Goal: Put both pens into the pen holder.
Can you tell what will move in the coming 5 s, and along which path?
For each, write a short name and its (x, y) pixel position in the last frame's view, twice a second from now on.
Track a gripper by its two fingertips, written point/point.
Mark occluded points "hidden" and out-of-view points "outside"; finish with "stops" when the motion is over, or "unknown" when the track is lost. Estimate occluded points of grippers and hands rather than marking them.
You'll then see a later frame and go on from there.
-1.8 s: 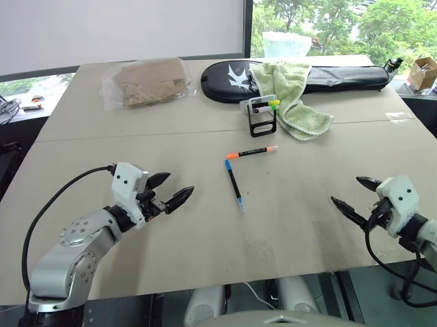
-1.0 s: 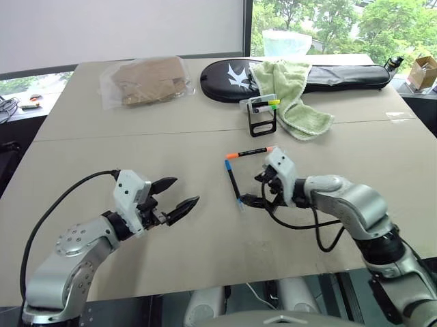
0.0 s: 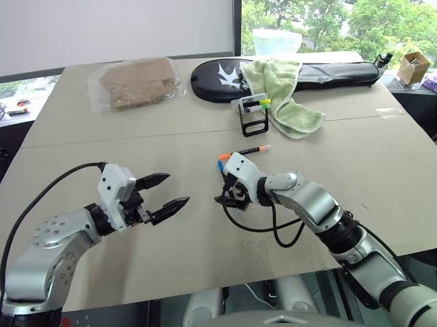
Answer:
black pen with blue cap: (227, 187) (230, 172) (232, 157) (240, 143) (256, 128) (272, 112) (272, 112) (269, 109) (265, 105) stops
black pen with orange cap: (244, 152) (247, 152) (249, 151) (251, 151) (254, 151) (256, 151) (256, 151) (256, 151) (256, 151) (256, 151) (240, 158)
left gripper: (170, 174)/(190, 198) (199, 160)/(211, 172) (228, 146)/(233, 147) (250, 135)/(251, 137) (272, 121)/(271, 128) (294, 107)/(291, 119) (292, 102)/(289, 116) (285, 95)/(284, 111) (271, 111)/(275, 135) (256, 144)/(264, 166) (246, 153)/(249, 171)
right gripper: (225, 181)/(214, 199) (231, 172)/(224, 183) (238, 162)/(235, 168) (256, 155)/(249, 165) (287, 149)/(270, 168) (317, 143)/(292, 170) (331, 138)/(302, 166) (342, 136)/(309, 163) (338, 144)/(306, 171) (331, 157)/(302, 183) (329, 176)/(302, 205)

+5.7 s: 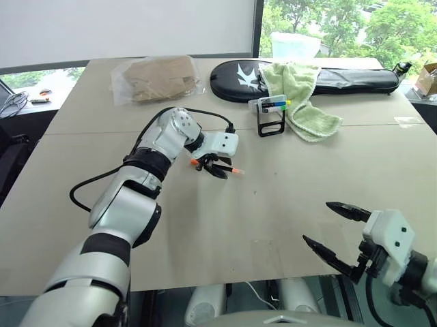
black pen with orange cap: (217, 167) (234, 158) (253, 146) (280, 124) (288, 112) (290, 99) (289, 102) (295, 104) (276, 108) (241, 113) (215, 156)
left gripper: (231, 165)/(227, 178) (250, 149)/(246, 164) (267, 134)/(268, 140) (294, 117)/(295, 124) (305, 107)/(305, 114) (303, 93)/(303, 100) (302, 95)/(302, 103) (305, 98)/(305, 105) (285, 98)/(284, 104) (250, 98)/(249, 103) (225, 141)/(225, 146)
right gripper: (326, 203)/(302, 236) (323, 197)/(301, 232) (319, 190)/(296, 225) (319, 180)/(295, 215) (321, 175)/(296, 210) (324, 174)/(298, 207) (325, 176)/(298, 208) (325, 178)/(298, 210) (325, 176)/(297, 209) (323, 174)/(297, 207) (318, 174)/(292, 206)

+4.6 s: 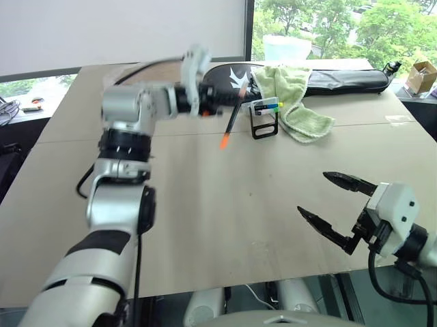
black pen with blue cap: (262, 107) (265, 107) (265, 107) (265, 107) (268, 107) (272, 107) (275, 107) hidden hidden (271, 107) (262, 108)
black pen with orange cap: (234, 114) (214, 160) (207, 179) (207, 179) (264, 116) (298, 90) (291, 111) (289, 110) (288, 110) hidden (264, 109)
left gripper: (243, 98)/(242, 102) (223, 146)/(224, 151) (214, 173)/(217, 181) (218, 173)/(219, 180) (273, 107)/(274, 114) (304, 84)/(305, 90) (298, 110)/(298, 116) (297, 108)/(297, 113) (294, 100)/(297, 112) (275, 82)/(285, 115) (218, 109)/(238, 127)
right gripper: (323, 173)/(297, 206) (317, 175)/(291, 206) (311, 181)/(284, 210) (310, 184)/(284, 214) (315, 180)/(290, 214) (322, 176)/(297, 210) (327, 176)/(300, 209) (331, 178)/(303, 210) (335, 179)/(306, 210) (338, 171)/(307, 201) (348, 140)/(314, 167)

